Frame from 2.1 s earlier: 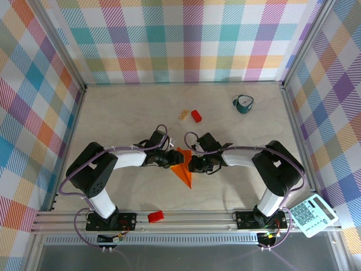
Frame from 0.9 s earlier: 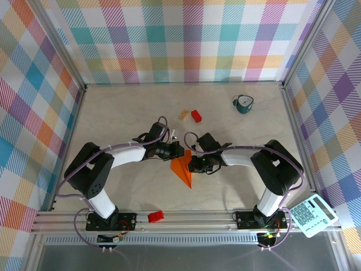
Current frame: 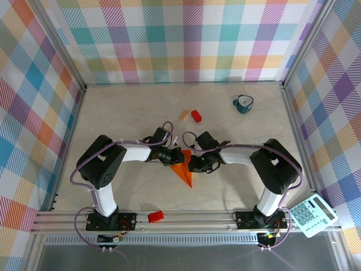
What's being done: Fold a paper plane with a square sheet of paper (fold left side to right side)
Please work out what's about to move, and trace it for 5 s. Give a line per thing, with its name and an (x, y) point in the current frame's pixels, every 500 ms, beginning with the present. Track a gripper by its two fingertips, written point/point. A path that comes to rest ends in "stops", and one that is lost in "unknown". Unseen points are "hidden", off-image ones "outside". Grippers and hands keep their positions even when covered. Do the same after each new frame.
robot's right gripper: (191, 170)/(191, 170) (192, 163)/(196, 163) (184, 176)/(184, 176) (186, 181)/(186, 181) (187, 183)/(187, 183) (188, 185)/(188, 185) (187, 186)/(187, 186) (189, 190)/(189, 190) (189, 179)/(189, 179) stops

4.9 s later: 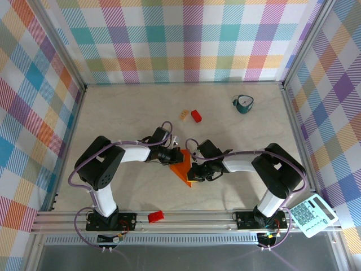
robot's left gripper: (183, 160)/(183, 160) (181, 158)/(181, 158) (186, 165)/(186, 165) (186, 168)/(186, 168) (185, 164)/(185, 164) (181, 151)/(181, 151) (175, 140)/(175, 140) (175, 140)/(175, 140) (188, 155)/(188, 155) stops
robot's right gripper: (189, 181)/(189, 181) (190, 181)/(190, 181) (190, 181)/(190, 181) (190, 181)/(191, 181) (191, 180)/(191, 180) (191, 178)/(191, 178) (191, 178)/(191, 178) (194, 177)/(194, 177) (194, 177)/(194, 177) (193, 174)/(193, 174) (189, 168)/(189, 168)

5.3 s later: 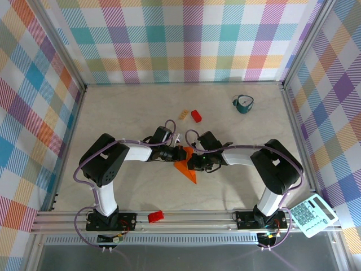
orange folded paper: (186, 161) (186, 161) (186, 162) (186, 162) (185, 162) (185, 162) (185, 162) (185, 151) (180, 134) (174, 134) (174, 133)
robot's left gripper: (187, 157)/(187, 157) (186, 157)/(186, 157) (186, 157)/(186, 157) (186, 157)/(186, 157) (186, 157)/(186, 157) (181, 146)/(184, 145) (164, 142)/(171, 143) (153, 135)/(162, 136) (157, 124)/(165, 129) (170, 126)/(174, 130) (174, 127)/(174, 128)
robot's right gripper: (189, 169)/(189, 169) (190, 172)/(190, 172) (193, 178)/(193, 178) (193, 182)/(193, 182) (196, 186)/(196, 186) (198, 171)/(203, 171) (190, 163)/(195, 163) (191, 157)/(191, 157) (188, 133)/(188, 133) (182, 136)/(182, 136) (180, 137)/(180, 136)

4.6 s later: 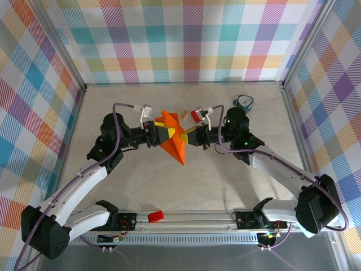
orange folded paper: (173, 135) (174, 132) (176, 131) (177, 131) (180, 132) (181, 132) (182, 132) (186, 130) (198, 125) (198, 137) (198, 149)
robot's left gripper: (171, 126)/(175, 130) (174, 127)/(174, 128) (174, 126)/(174, 127) (176, 125)/(176, 125) (179, 128)/(179, 128) (180, 128)/(180, 128) (180, 126)/(180, 126) (170, 120)/(173, 124) (129, 124)/(146, 127) (108, 132)/(128, 131) (105, 134)/(126, 132)
robot's right gripper: (180, 136)/(180, 136) (180, 137)/(180, 135) (187, 138)/(192, 130) (196, 140)/(207, 128) (195, 143)/(202, 134) (188, 142)/(190, 135) (185, 137)/(186, 135) (190, 135)/(190, 135) (204, 129)/(204, 129) (208, 134)/(208, 134) (198, 148)/(198, 148)

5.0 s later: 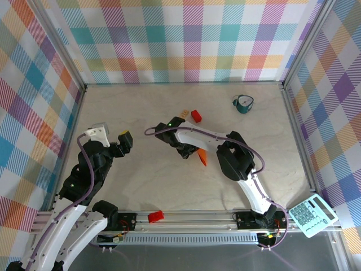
orange folded paper: (198, 149) (194, 155) (192, 154) (192, 154) (192, 154) (192, 154) (189, 152) (179, 150) (179, 155) (181, 154) (183, 155)
robot's left gripper: (105, 134)/(126, 132) (108, 134)/(129, 132) (127, 134)/(145, 134) (150, 137)/(162, 136) (172, 143)/(181, 142) (183, 144)/(189, 143) (188, 142)/(188, 142) (174, 139)/(174, 139) (174, 143)/(174, 143) stops
robot's right gripper: (197, 148)/(197, 148) (185, 156)/(192, 152) (190, 147)/(203, 144) (200, 143)/(216, 145) (202, 142)/(217, 147) (203, 144)/(218, 148) (206, 142)/(221, 147) (208, 143)/(224, 146) (198, 147)/(211, 146) (189, 151)/(195, 150) (188, 148)/(191, 147)

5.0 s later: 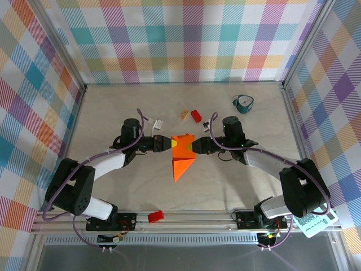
orange folded paper: (183, 155) (183, 156) (184, 162) (185, 163) (185, 164) (186, 164) (186, 165) (187, 165) (188, 167) (188, 166) (187, 163)
robot's left gripper: (176, 143)/(176, 143) (176, 144)/(177, 144) (174, 150)/(177, 150) (167, 150)/(173, 152) (179, 173)/(186, 179) (186, 173)/(194, 180) (183, 174)/(188, 178) (184, 175)/(185, 176) (186, 176)/(186, 177) (184, 177)/(184, 177) (185, 173)/(185, 173)
robot's right gripper: (188, 148)/(191, 147) (188, 144)/(190, 143) (190, 149)/(190, 149) (191, 152)/(192, 152) (193, 152)/(193, 152) (193, 152)/(193, 153) (193, 153)/(193, 153) (193, 153)/(193, 153) (196, 149)/(201, 152) (216, 144)/(223, 148) (211, 150)/(219, 154)

